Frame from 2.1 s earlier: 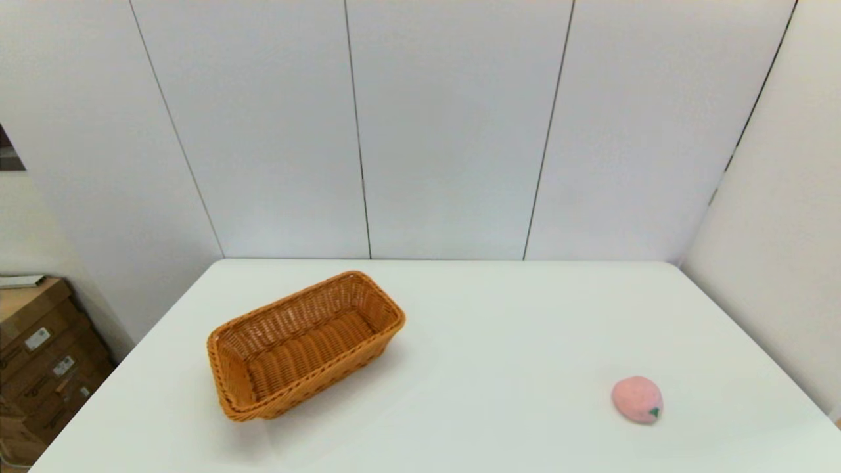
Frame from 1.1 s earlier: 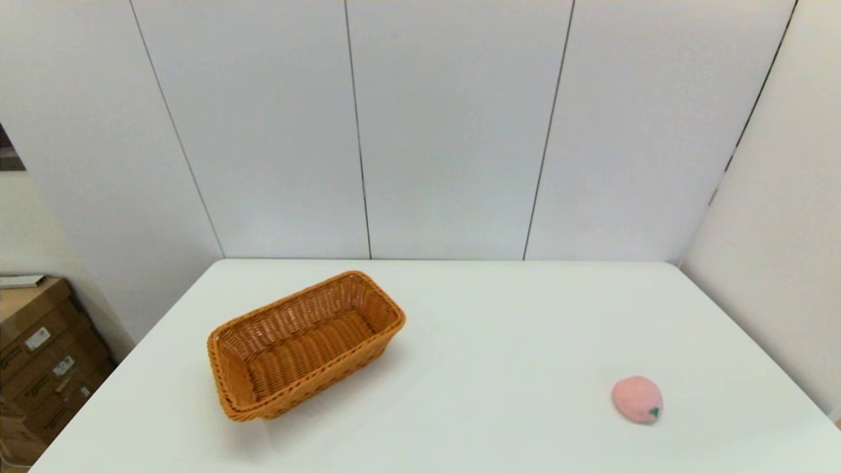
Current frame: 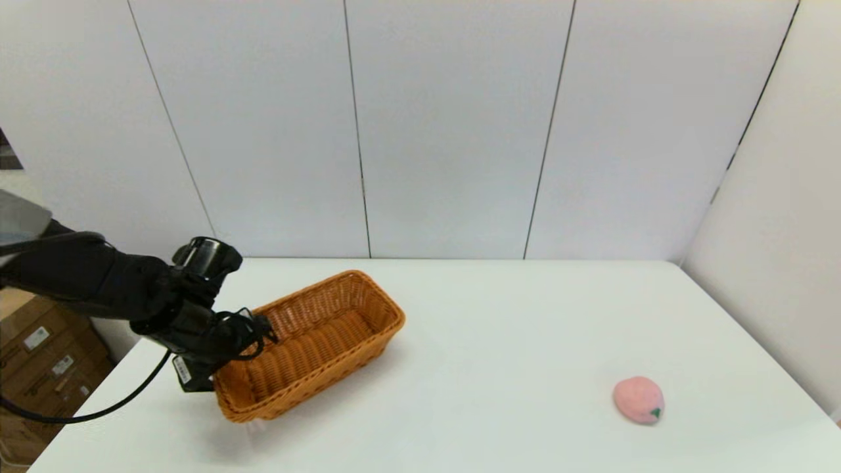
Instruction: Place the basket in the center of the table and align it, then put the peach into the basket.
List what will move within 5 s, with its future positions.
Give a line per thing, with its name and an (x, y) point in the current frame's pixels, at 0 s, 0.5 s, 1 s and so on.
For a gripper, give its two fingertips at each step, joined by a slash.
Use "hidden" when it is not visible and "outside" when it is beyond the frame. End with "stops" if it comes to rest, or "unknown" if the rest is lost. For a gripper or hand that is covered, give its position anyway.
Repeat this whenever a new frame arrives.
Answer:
brown wicker basket: (306, 346) (316, 341) (324, 335) (371, 301) (449, 329) (456, 368) (455, 374) stops
left gripper: (277, 342)/(221, 386) (272, 368)/(239, 391) (269, 374)/(254, 382) (304, 334)/(293, 340) (360, 351)/(349, 354) (370, 380)/(358, 382) (372, 386)/(360, 389) (373, 392)/(361, 394) (375, 391)/(360, 395) (385, 386)/(355, 396) (391, 368)/(353, 381)

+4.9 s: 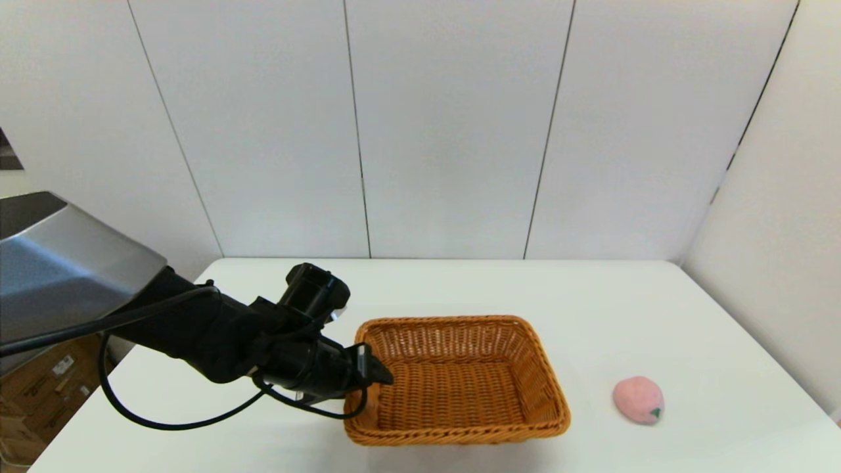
pink peach: (639, 399) (639, 399) (639, 399) (639, 399) (639, 399) (639, 399) (639, 399) (639, 399) (637, 399) (633, 393) (627, 386)
left gripper: (393, 380)/(351, 394) (378, 332)/(354, 341) (271, 214)/(267, 218) outside outside outside outside outside outside outside outside
right gripper: outside outside outside outside outside outside (671, 422)/(708, 413) (640, 423)/(680, 406) (615, 409)/(656, 393) (617, 399)/(649, 388) (623, 390)/(645, 383)

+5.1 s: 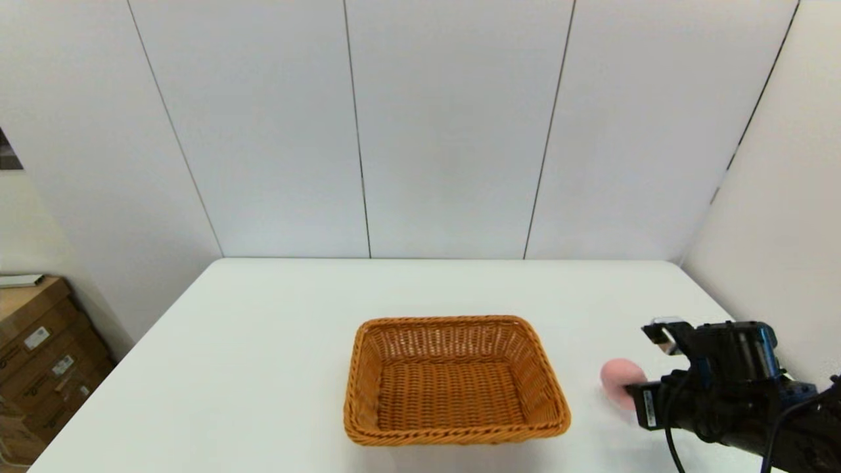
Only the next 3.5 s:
pink peach: (626, 384) (561, 325) (482, 353) (460, 374) (469, 396) stops
right gripper: (624, 388)/(644, 382) (558, 331)/(584, 328) (478, 360)/(505, 351) (457, 353)/(489, 339) (508, 297)/(556, 277) (683, 277)/(754, 244) outside outside

